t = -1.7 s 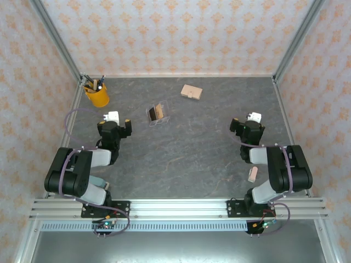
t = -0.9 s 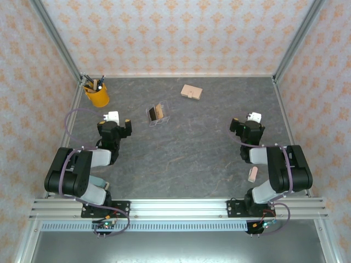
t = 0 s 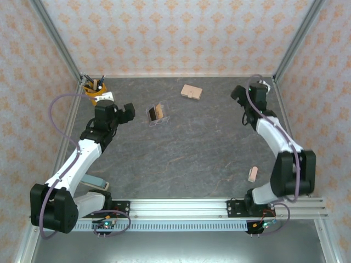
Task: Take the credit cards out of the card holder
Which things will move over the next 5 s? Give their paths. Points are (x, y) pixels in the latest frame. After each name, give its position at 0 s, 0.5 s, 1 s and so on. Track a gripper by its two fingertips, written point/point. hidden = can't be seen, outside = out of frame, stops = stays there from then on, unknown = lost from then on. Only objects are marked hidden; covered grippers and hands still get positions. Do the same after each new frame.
beige card holder: (191, 92) (191, 92) (191, 92) (191, 95) (194, 112) (198, 129) (201, 143) (201, 143) (197, 149) (191, 157) (189, 158)
robot's left gripper: (109, 111)/(129, 106) (113, 121)/(132, 114) (116, 123)/(134, 116) (116, 123)/(134, 116) (117, 123)/(135, 117) (137, 124)/(154, 121) (179, 124)/(193, 126) (193, 134)/(202, 138) (190, 143)/(197, 145) (182, 153)/(188, 155) (177, 156)/(183, 155)
robot's right gripper: (238, 91)/(254, 101) (203, 90)/(210, 97) (197, 93)/(201, 97) (196, 94)/(197, 95) (198, 102)/(198, 102) (210, 140)/(210, 140) (215, 131)/(225, 136) (215, 142)/(222, 147) (209, 145)/(212, 148) (199, 146)/(202, 149) (200, 150)/(206, 154)

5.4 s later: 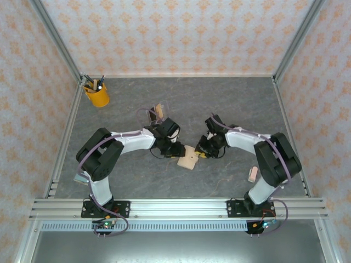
beige card holder: (189, 157) (185, 151) (184, 150) (185, 149) (186, 148) (186, 147) (186, 148) (184, 149) (183, 148) (176, 148) (174, 146)
robot's left gripper: (178, 156)/(184, 155) (174, 151)/(179, 149) (175, 150)/(180, 147) (178, 149)/(181, 147) (181, 146)/(182, 145) (181, 146)/(182, 145) (180, 147)/(180, 147) (173, 148)/(180, 144) (156, 138)/(173, 133) (134, 136)/(151, 127) (133, 140)/(150, 132)
robot's right gripper: (197, 153)/(199, 155) (191, 142)/(197, 144) (189, 147)/(193, 148) (188, 148)/(192, 150) (189, 144)/(196, 146) (186, 146)/(193, 148) (195, 146)/(196, 146) (198, 146)/(202, 147) (195, 147)/(196, 147) (180, 136)/(181, 136) (184, 137)/(184, 137)

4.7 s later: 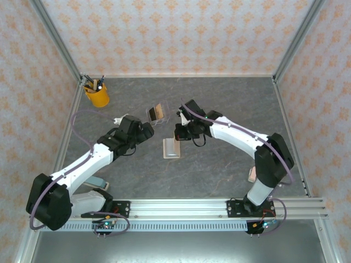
beige card holder: (172, 147) (174, 145) (179, 145) stops
robot's left gripper: (132, 138)/(148, 129) (138, 140)/(155, 133) (160, 141)/(168, 137) (169, 143)/(177, 138) (166, 143)/(177, 138) (166, 144)/(178, 141) (166, 145)/(173, 144) (170, 144)/(176, 143) (179, 144)/(184, 142) (182, 141)/(189, 138) (168, 138)/(173, 135)
robot's right gripper: (177, 137)/(177, 137) (191, 135)/(191, 135) (201, 141)/(201, 141) (201, 144)/(201, 144) (200, 144)/(200, 144) (199, 144)/(200, 144) (198, 144)/(199, 144) (198, 144)/(199, 144) (198, 144)/(198, 144) (200, 138)/(204, 139) (186, 135)/(190, 136)

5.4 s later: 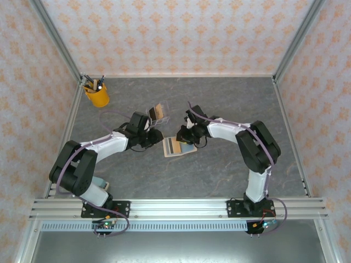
gold credit card: (174, 145) (174, 145) (174, 145) (174, 145) (176, 145) (177, 145) (178, 143) (182, 134) (185, 125) (179, 119) (177, 118)
robot's left gripper: (160, 140)/(163, 138) (166, 143)/(167, 142) (168, 145)/(169, 144) (168, 145)/(169, 145) (167, 145)/(169, 144) (170, 143)/(171, 142) (170, 144)/(171, 144) (170, 145)/(171, 144) (164, 132)/(171, 126) (172, 120)/(176, 115) (174, 116)/(174, 116)
robot's right gripper: (177, 140)/(180, 141) (178, 140)/(180, 141) (178, 141)/(181, 142) (178, 142)/(179, 143) (183, 142)/(183, 142) (181, 142)/(184, 143) (179, 142)/(182, 143) (186, 139)/(186, 139) (189, 123)/(189, 123) (182, 114)/(182, 114) (182, 115)/(183, 117)

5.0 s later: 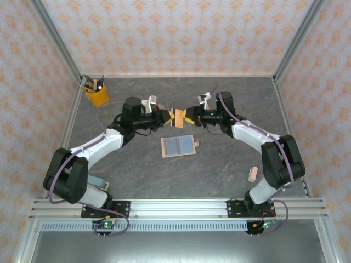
gold credit card: (177, 118) (166, 114) (160, 112) stops
robot's left gripper: (173, 116)/(174, 116) (157, 110)/(157, 110) (160, 104)/(160, 104) (159, 106)/(159, 106) (157, 109)/(160, 108) (147, 108)/(159, 106) (118, 131)/(137, 123) (114, 138)/(132, 128) (115, 137)/(132, 127) (116, 138)/(133, 128) (124, 139)/(141, 129)
robot's right gripper: (182, 115)/(184, 117) (198, 117)/(212, 122) (202, 121)/(217, 125) (202, 121)/(217, 125) (202, 122)/(217, 125) (199, 123)/(213, 126) (172, 141)/(185, 139) (167, 146)/(179, 143) (166, 147)/(180, 144) (167, 147)/(178, 144) (169, 145)/(176, 144)

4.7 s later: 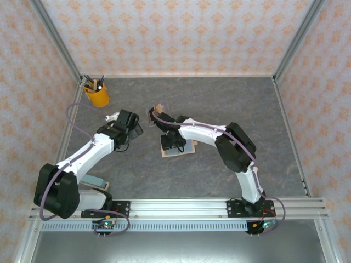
robot's left gripper: (118, 139)/(135, 129) (130, 139)/(146, 130) (155, 137)/(161, 134) (165, 142)/(166, 141) (164, 142)/(165, 142) (164, 142)/(167, 140) (150, 141)/(155, 138) (155, 140)/(159, 137) (164, 144)/(166, 142) stops
robot's right gripper: (167, 147)/(177, 144) (170, 145)/(176, 144) (171, 144)/(176, 144) (172, 144)/(176, 144) (181, 140)/(188, 140) (185, 131)/(193, 130) (174, 141)/(183, 141) (175, 146)/(181, 145) stops

